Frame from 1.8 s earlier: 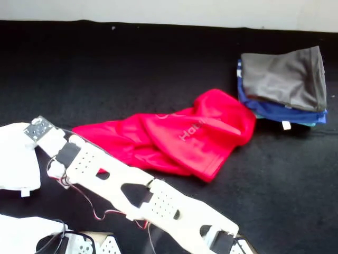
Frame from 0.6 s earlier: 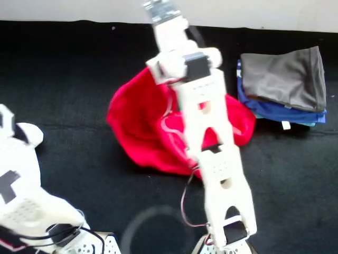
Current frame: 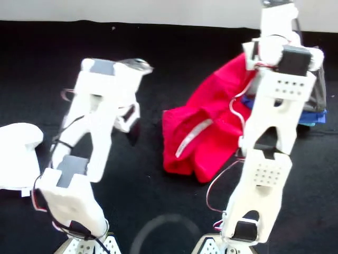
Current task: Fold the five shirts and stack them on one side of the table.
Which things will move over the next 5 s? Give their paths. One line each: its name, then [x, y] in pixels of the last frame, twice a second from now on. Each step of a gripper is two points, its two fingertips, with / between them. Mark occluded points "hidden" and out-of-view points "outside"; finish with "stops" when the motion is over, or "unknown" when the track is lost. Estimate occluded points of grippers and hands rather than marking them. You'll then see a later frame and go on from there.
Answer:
red shirt: [212, 120] [217, 120] [218, 119] [209, 115] [178, 107] [179, 115] [179, 122] [180, 129] [180, 134] stops
left gripper: [133, 147]/[114, 139] [163, 165]/[153, 146] [180, 161]/[169, 150] [161, 137]/[158, 135] [127, 91]/[124, 89] [143, 98]/[139, 96] [158, 105]/[155, 103] [174, 113]/[169, 109] [186, 122]/[177, 114] [206, 139]/[188, 124] [183, 144]/[161, 131]
right gripper: [250, 57]/[255, 56] [266, 59]/[270, 59] [269, 60]/[273, 59] [264, 60]/[268, 59] [240, 61]/[244, 61] [239, 67]/[243, 67] [238, 73]/[243, 73] [241, 81]/[248, 82] [265, 97]/[281, 98] [283, 122]/[306, 126] [251, 143]/[273, 144]

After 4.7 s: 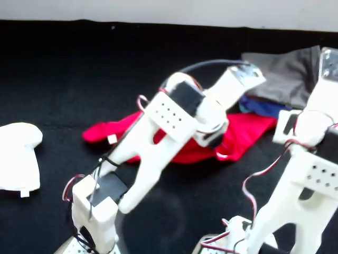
red shirt: [180, 136] [181, 136] [181, 136] [182, 135] [183, 135] [176, 134] [168, 133] [158, 130] [141, 124] [134, 126] [143, 134]
left gripper: [214, 148]/[194, 131] [162, 140]/[140, 131] [109, 133]/[85, 131] [97, 134]/[84, 133] [100, 134]/[96, 132] [88, 131]/[84, 130] [71, 127]/[67, 126] [52, 122]/[48, 122] [31, 114]/[27, 114] [28, 118]/[24, 119] [45, 132]/[41, 132]
right gripper: [283, 140]/[306, 146] [229, 145]/[252, 143] [176, 149]/[197, 140] [165, 149]/[185, 139] [165, 149]/[185, 139] [161, 152]/[179, 142] [155, 156]/[172, 146] [162, 145]/[172, 139] [169, 129]/[174, 126] [175, 134]/[180, 131] [185, 150]/[193, 145]

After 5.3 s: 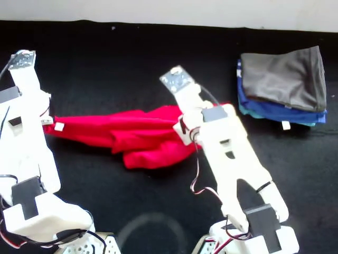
red shirt: [145, 133] [145, 132] [147, 133] [147, 133] [147, 133] [158, 132] [155, 118] [152, 103] [155, 93] [168, 92] [177, 102]
left gripper: [49, 128]/[45, 128] [49, 129]/[45, 129] [45, 128]/[42, 129] [45, 131]/[42, 131] [47, 138]/[43, 138] [71, 128]/[67, 128] [51, 115]/[47, 113] [31, 101]/[27, 99] [18, 86]/[13, 84] [25, 81]/[19, 79] [45, 87]/[41, 87]
right gripper: [187, 142]/[200, 135] [154, 164]/[173, 149] [135, 177]/[151, 162] [128, 172]/[132, 168] [143, 150]/[147, 147] [205, 117]/[210, 115] [225, 89]/[232, 81] [245, 60]/[254, 47] [262, 39]/[275, 21] [269, 36]/[283, 13] [260, 47]/[273, 26]

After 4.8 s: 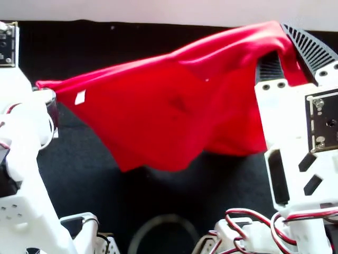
red shirt: [180, 98] [173, 107] [167, 116] [160, 125] [160, 125] [161, 137] [161, 141] [160, 145] [159, 149] [160, 151] [161, 151]
left gripper: [41, 89]/[36, 88] [52, 85]/[48, 85] [64, 82]/[59, 81] [75, 78]/[71, 78] [80, 78]/[76, 78] [87, 103]/[83, 103] [85, 117]/[81, 116] [80, 134]/[76, 133] [78, 152]/[75, 151] [82, 162]/[78, 161] [85, 162]/[77, 161]
right gripper: [268, 48]/[283, 25] [247, 45]/[259, 28] [226, 42]/[236, 31] [205, 39]/[213, 34] [203, 51]/[209, 47] [197, 90]/[203, 88] [200, 108]/[205, 106] [204, 135]/[210, 132] [211, 157]/[216, 155] [213, 166]/[219, 164] [215, 171]/[220, 169]

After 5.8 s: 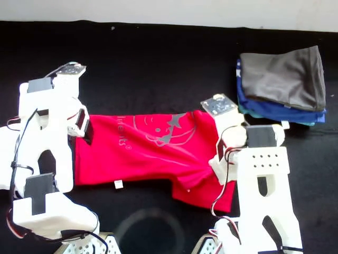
left gripper: [90, 145]/[70, 144] [106, 149]/[86, 143] [107, 155]/[89, 150] [93, 152]/[88, 150] [101, 174]/[85, 171] [101, 185]/[83, 183] [90, 181]/[80, 179] [81, 178]/[76, 176] [75, 176]/[70, 174] [89, 181]/[70, 178] [86, 146]/[76, 143]
right gripper: [217, 174]/[222, 171] [215, 173]/[220, 171] [216, 180]/[221, 178] [215, 174]/[220, 171] [215, 174]/[220, 171] [215, 174]/[220, 172] [215, 176]/[220, 174] [215, 178]/[221, 176] [215, 178]/[221, 176] [215, 176]/[222, 174] [213, 152]/[228, 149]

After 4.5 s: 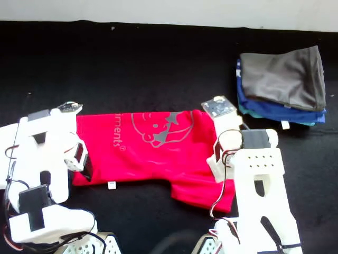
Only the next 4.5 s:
left gripper: [89, 181]/[70, 178] [86, 146]/[76, 143] [92, 126]/[88, 124] [93, 126]/[88, 124] [75, 113]/[70, 113] [64, 123]/[60, 122] [88, 161]/[83, 160] [87, 161]/[82, 160] [83, 161]/[78, 159] [82, 160]/[77, 159]
right gripper: [215, 176]/[222, 174] [213, 152]/[228, 149] [206, 128]/[224, 125] [216, 122]/[229, 121] [206, 103]/[221, 102] [200, 97]/[219, 95] [185, 160]/[203, 153] [190, 183]/[205, 175] [194, 195]/[210, 186] [197, 205]/[211, 195]

